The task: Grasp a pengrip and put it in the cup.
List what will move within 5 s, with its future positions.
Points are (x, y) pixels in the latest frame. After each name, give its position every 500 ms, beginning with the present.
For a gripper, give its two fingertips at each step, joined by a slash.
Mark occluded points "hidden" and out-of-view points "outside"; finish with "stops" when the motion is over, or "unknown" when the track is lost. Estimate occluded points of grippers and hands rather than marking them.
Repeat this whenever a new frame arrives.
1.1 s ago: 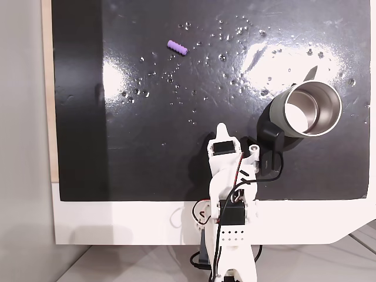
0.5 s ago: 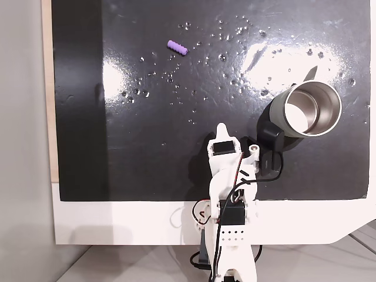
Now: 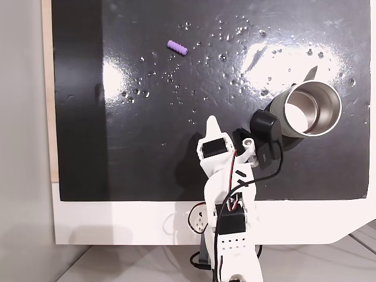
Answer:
gripper: (216, 120)/(216, 120) (192, 104)/(192, 104) (170, 99)/(170, 98) (164, 89)/(164, 88) (165, 81)/(165, 80) (175, 68)/(174, 50) (180, 59)/(185, 39) (180, 57)/(187, 38) (176, 53)/(184, 32) (176, 54)/(177, 54) (193, 57)/(193, 57)

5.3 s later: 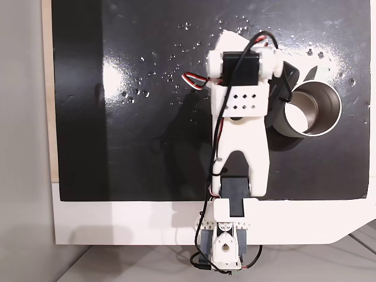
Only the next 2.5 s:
purple pen grip: hidden (246, 99) (273, 108) (307, 120) (309, 115) (303, 108)
gripper: (221, 68)/(221, 67) (246, 97)/(246, 97) (282, 131)/(283, 130) (309, 131)/(309, 131) (327, 114)/(327, 113) (326, 114)/(348, 69)

